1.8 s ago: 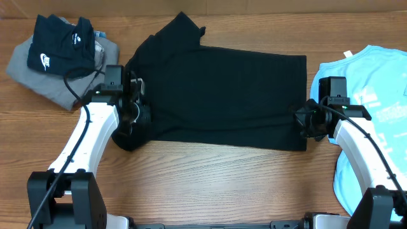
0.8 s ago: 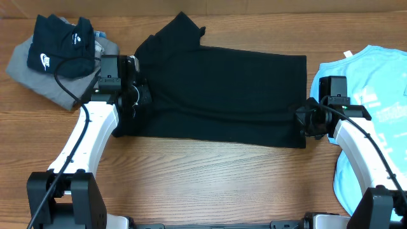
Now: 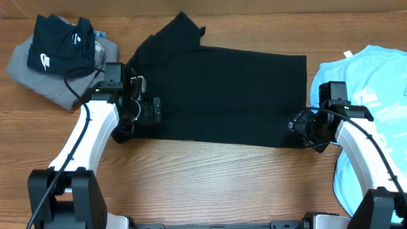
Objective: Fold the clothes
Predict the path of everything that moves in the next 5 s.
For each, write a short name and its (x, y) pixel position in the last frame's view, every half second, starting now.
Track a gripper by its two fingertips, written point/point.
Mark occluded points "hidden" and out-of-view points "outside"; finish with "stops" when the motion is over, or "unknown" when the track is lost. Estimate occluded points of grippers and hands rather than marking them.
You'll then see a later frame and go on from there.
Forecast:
robot's left gripper: (137, 118)/(162, 113) (157, 116)/(158, 116) (158, 82)/(158, 81) (151, 107)/(167, 103) (154, 114)/(164, 112) (162, 97)/(162, 97) (168, 86)/(183, 85) (137, 103)/(148, 100) (128, 105)/(141, 103) (132, 106)/(138, 105) (131, 95)/(134, 95)

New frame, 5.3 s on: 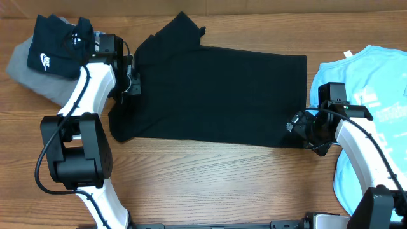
robot's left gripper: (128, 94)/(137, 93) (129, 88)/(137, 87) (134, 92)/(136, 91) (136, 93)/(136, 93) (126, 86)/(143, 85) (132, 87)/(139, 86) (137, 88)/(137, 88) (125, 74)/(140, 74) (130, 85)/(139, 84) (138, 86)/(138, 86) (135, 79)/(136, 79)

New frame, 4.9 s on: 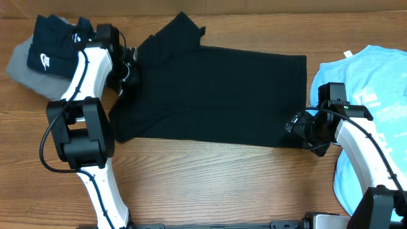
robot's left gripper: (137, 85)/(137, 85) (129, 86)/(144, 85) (135, 92)/(143, 91) (134, 96)/(145, 95) (127, 95)/(142, 94) (132, 100)/(140, 99) (134, 99)/(143, 97) (134, 97)/(141, 97) (137, 99)/(137, 99) (136, 91)/(137, 91) (130, 91)/(140, 90)

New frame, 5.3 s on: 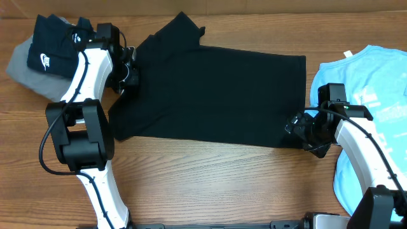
robot's left gripper: (131, 86)/(139, 85) (137, 86)/(137, 86) (140, 75)/(140, 75) (156, 67)/(156, 67) (144, 69)/(159, 70) (105, 83)/(116, 80) (75, 88)/(89, 84) (101, 122)/(112, 118) (111, 130)/(120, 126) (106, 116)/(120, 113) (123, 120)/(123, 120)
robot's right gripper: (288, 132)/(309, 148) (288, 132)/(309, 148) (288, 131)/(309, 147) (288, 130)/(309, 147) (288, 130)/(309, 147) (289, 136)/(310, 152) (295, 128)/(317, 146) stops

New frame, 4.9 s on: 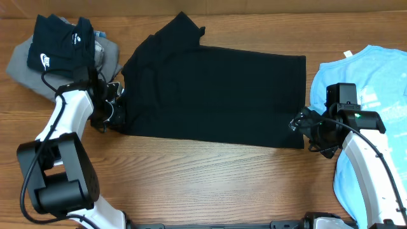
black t-shirt: (211, 91) (211, 91) (211, 91) (211, 96) (211, 101) (211, 104) stops
robot's left gripper: (122, 121)/(124, 121) (117, 109)/(118, 109) (110, 115)/(121, 113) (111, 118)/(121, 116) (114, 123)/(114, 123) (97, 121)/(106, 118) (107, 121)/(117, 118) (113, 129)/(113, 129) (110, 131)/(117, 128) (104, 128)/(114, 124) (109, 136)/(118, 132)
robot's right gripper: (292, 126)/(316, 145) (293, 125)/(317, 144) (292, 133)/(311, 148) (294, 147)/(301, 152) (312, 162)/(312, 162) (306, 151)/(328, 166) (294, 141)/(311, 153) (289, 147)/(298, 155) (284, 158)/(291, 166) (288, 181)/(291, 185) (287, 154)/(299, 167)

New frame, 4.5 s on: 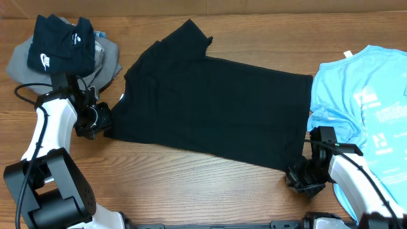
black t-shirt: (211, 104) (211, 105) (206, 108) (197, 113) (200, 117) (203, 121) stops
robot's left gripper: (105, 128)/(113, 124) (107, 135)/(119, 130) (106, 161)/(107, 161) (83, 144)/(103, 133) (92, 121)/(105, 114) (109, 91)/(132, 88) (144, 45)/(168, 48) (162, 48)/(183, 52) (171, 51)/(172, 52) (165, 45)/(166, 45) (162, 53)/(162, 53)
robot's right gripper: (288, 183)/(290, 186) (287, 154)/(299, 167) (287, 152)/(299, 165) (287, 155)/(302, 170) (294, 178)/(294, 179) (296, 149)/(313, 168) (293, 114)/(310, 128) (290, 119)/(309, 135) (299, 107)/(320, 123) (298, 83)/(318, 96) (297, 86)/(315, 97)

